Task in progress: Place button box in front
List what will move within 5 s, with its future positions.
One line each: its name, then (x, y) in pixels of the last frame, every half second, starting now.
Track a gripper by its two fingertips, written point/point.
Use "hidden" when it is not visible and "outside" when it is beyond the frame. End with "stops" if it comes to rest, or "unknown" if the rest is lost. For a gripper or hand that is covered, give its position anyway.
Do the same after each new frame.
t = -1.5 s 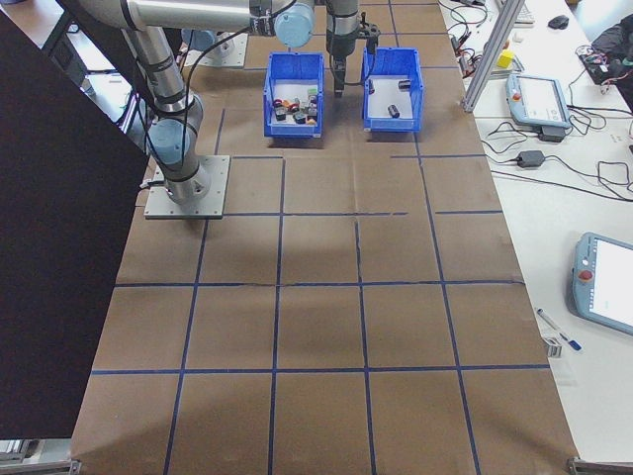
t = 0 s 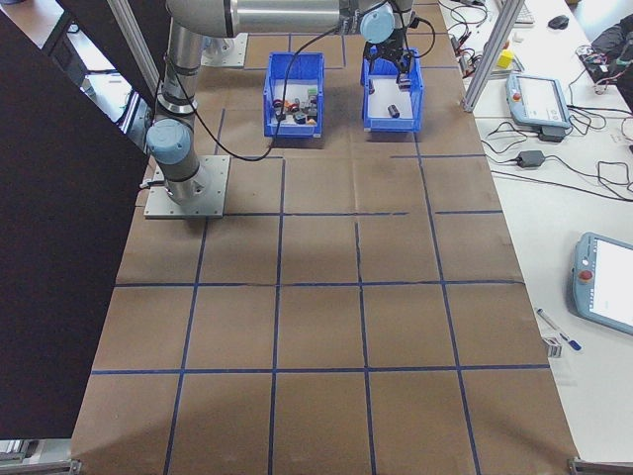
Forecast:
blue bin with colored buttons: (294, 95) (294, 95) (294, 95) (294, 95) (294, 95) (297, 91) (308, 76) (319, 62) (340, 62) (365, 67) (390, 73)
blue bin with black cylinders: (393, 90) (393, 90) (393, 90) (393, 90) (394, 90) (399, 92) (418, 102) (436, 111) (427, 125) (407, 141) (388, 158)
right gripper: (371, 68)/(401, 77) (366, 55)/(395, 60) (360, 57)/(389, 59) (360, 62)/(384, 63) (362, 68)/(378, 68) (367, 74)/(378, 74) (384, 81)/(393, 81) (401, 88)/(408, 88) (391, 101)/(398, 101) (372, 117)/(379, 117) (352, 132)/(359, 132)
left gripper: outside (259, 45)/(287, 47) (255, 59)/(283, 60) (256, 68)/(282, 69) (259, 75)/(281, 76) (264, 77)/(283, 77) (276, 62)/(290, 62) (288, 47)/(297, 47) (310, 46)/(317, 46) (336, 51)/(343, 51) (362, 57)/(369, 57)

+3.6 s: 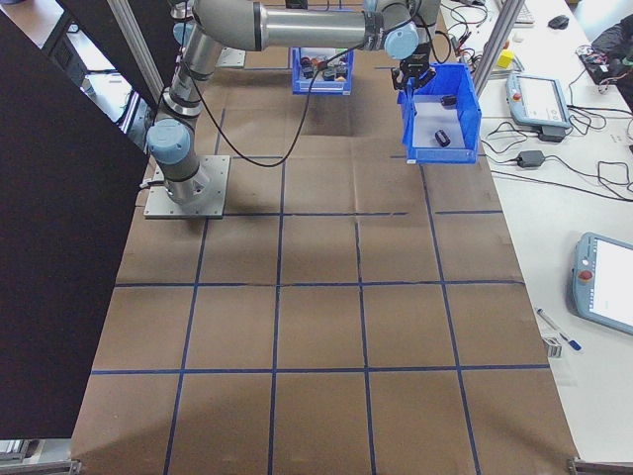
blue bin with colored buttons: (322, 57) (347, 63) (372, 69) (397, 75) (396, 81) (393, 87) (391, 93) stops
blue bin with black cylinders: (441, 114) (422, 130) (402, 146) (382, 162) (371, 164) (360, 164) (349, 163) (333, 152) (321, 138) (315, 122) (310, 113)
right gripper: (405, 90)/(412, 90) (386, 105)/(393, 105) (366, 121)/(373, 121) (347, 136)/(354, 136) (335, 139)/(342, 139) (325, 140)/(332, 140) (314, 140)/(321, 140) (298, 128)/(305, 128) (286, 115)/(293, 115) (281, 101)/(288, 101) (277, 94)/(284, 94)
left gripper: (292, 43)/(299, 43) (317, 48)/(324, 48) (343, 53)/(350, 53) (369, 58)/(376, 58) (366, 57)/(379, 57) (360, 56)/(381, 56) (355, 55)/(383, 55) outside outside outside outside

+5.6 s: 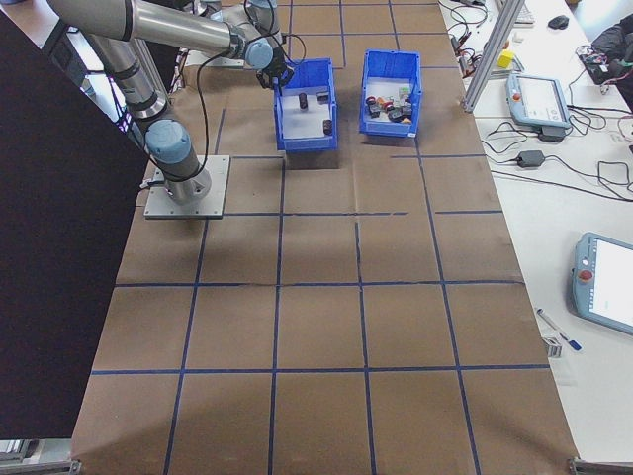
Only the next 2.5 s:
right gripper: (272, 88)/(279, 88) (271, 84)/(286, 85) (270, 80)/(294, 82) (283, 83)/(304, 81) (312, 92)/(317, 83) (333, 99)/(326, 85)

